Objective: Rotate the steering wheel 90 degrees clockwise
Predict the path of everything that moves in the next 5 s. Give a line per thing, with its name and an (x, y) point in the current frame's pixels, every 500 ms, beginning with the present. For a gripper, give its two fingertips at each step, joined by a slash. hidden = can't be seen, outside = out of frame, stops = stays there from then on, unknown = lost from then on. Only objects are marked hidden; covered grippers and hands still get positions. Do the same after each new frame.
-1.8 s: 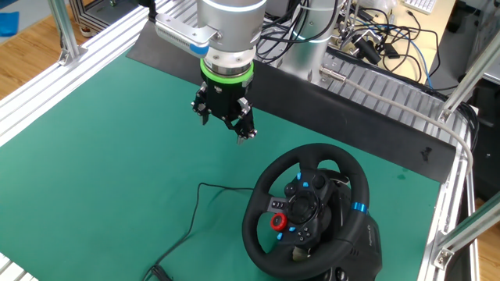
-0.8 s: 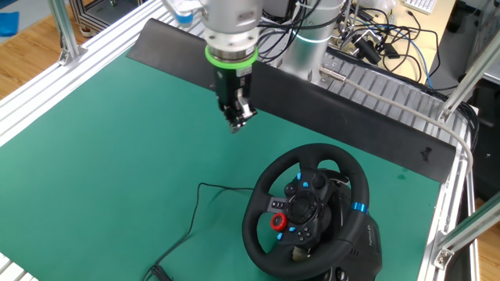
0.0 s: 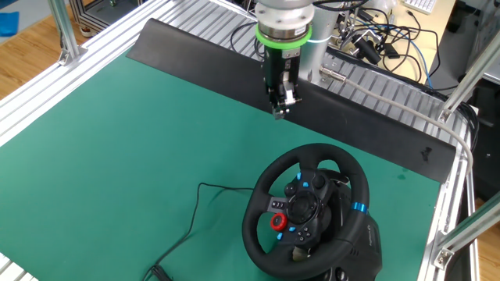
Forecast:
gripper: (279, 116)/(279, 116) (289, 117)/(289, 117) (292, 116)/(292, 116) (291, 116)/(291, 116) (291, 116)/(291, 116) (291, 115)/(291, 115) (292, 115)/(292, 115) (293, 117)/(291, 115) (302, 118)/(291, 101) (311, 117)/(305, 97) (334, 125)/(332, 105)

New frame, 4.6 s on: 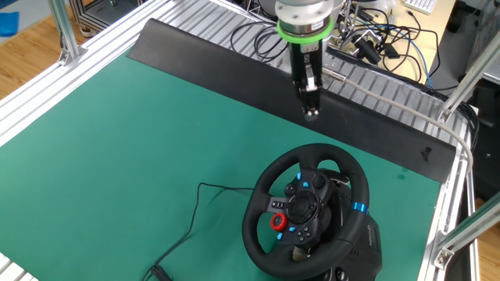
gripper: (311, 117)/(306, 97) (334, 125)/(332, 105) (336, 133)/(335, 113) (339, 144)/(338, 124) (341, 155)/(343, 134) (338, 151)/(341, 131) (336, 151)/(341, 131) (337, 152)/(340, 131) (337, 152)/(339, 131) (334, 151)/(341, 131) (331, 153)/(345, 129)

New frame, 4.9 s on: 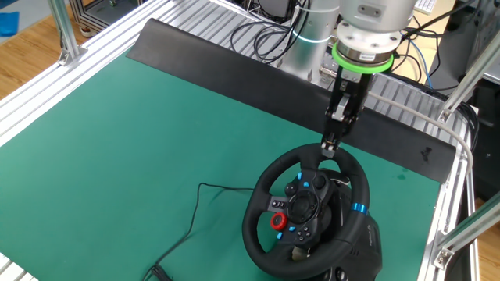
black gaming steering wheel: (312, 215) (312, 215) (312, 215) (314, 214) (316, 213) (322, 213) (326, 212) (327, 213) (328, 214) stops
gripper: (331, 153)/(345, 128) (328, 155)/(348, 132) (337, 162)/(360, 141) (339, 161)/(359, 144) (343, 163)/(355, 151) (351, 162)/(362, 152) (357, 162)/(367, 151) (359, 162)/(370, 152) (360, 162)/(369, 151) (362, 163)/(367, 151) (365, 159)/(367, 149)

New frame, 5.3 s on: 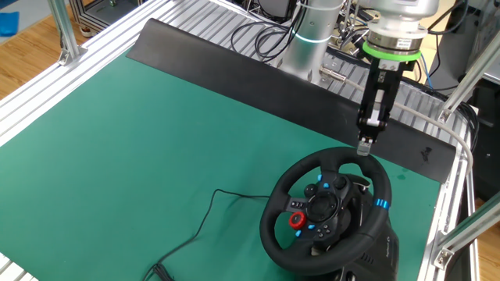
black gaming steering wheel: (331, 216) (331, 216) (331, 218) (330, 219) (329, 220) (329, 223) (334, 226) (338, 226) stops
gripper: (366, 154)/(367, 151) (369, 155)/(369, 154) (365, 168)/(372, 158) (359, 177)/(377, 158) (361, 182)/(373, 168) (365, 187)/(376, 174) (378, 189)/(389, 177) (387, 193)/(399, 183) (395, 199)/(405, 191) (400, 202)/(410, 194) (400, 199)/(410, 192)

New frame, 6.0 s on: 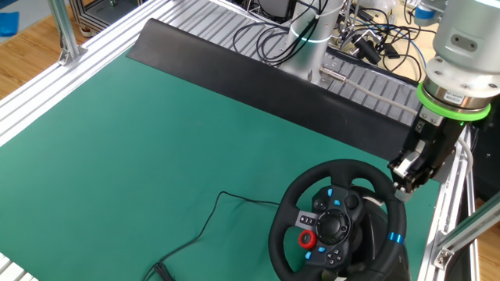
gripper: (401, 200)/(411, 193) (398, 200)/(407, 193) (380, 196)/(386, 189) (376, 203)/(390, 177) (369, 201)/(386, 173) (363, 196)/(382, 170) (365, 197)/(383, 171) (365, 193)/(380, 169) (366, 186)/(374, 174) (370, 186)/(378, 174) (378, 184)/(387, 173)

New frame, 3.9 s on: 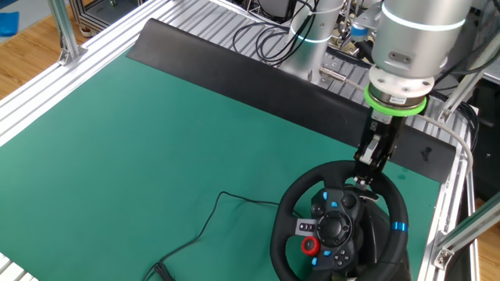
black gaming steering wheel: (341, 229) (342, 229) (345, 227) (348, 225) (349, 228) (350, 230) (350, 231) (352, 233) stops
gripper: (365, 187)/(375, 172) (368, 186)/(376, 175) (374, 185)/(382, 173) (383, 183)/(393, 173) (389, 186)/(400, 176) (390, 196)/(402, 186) (392, 201)/(406, 192) (398, 205)/(413, 197) (399, 210)/(414, 203) (399, 211)/(414, 202) (397, 214)/(420, 197)

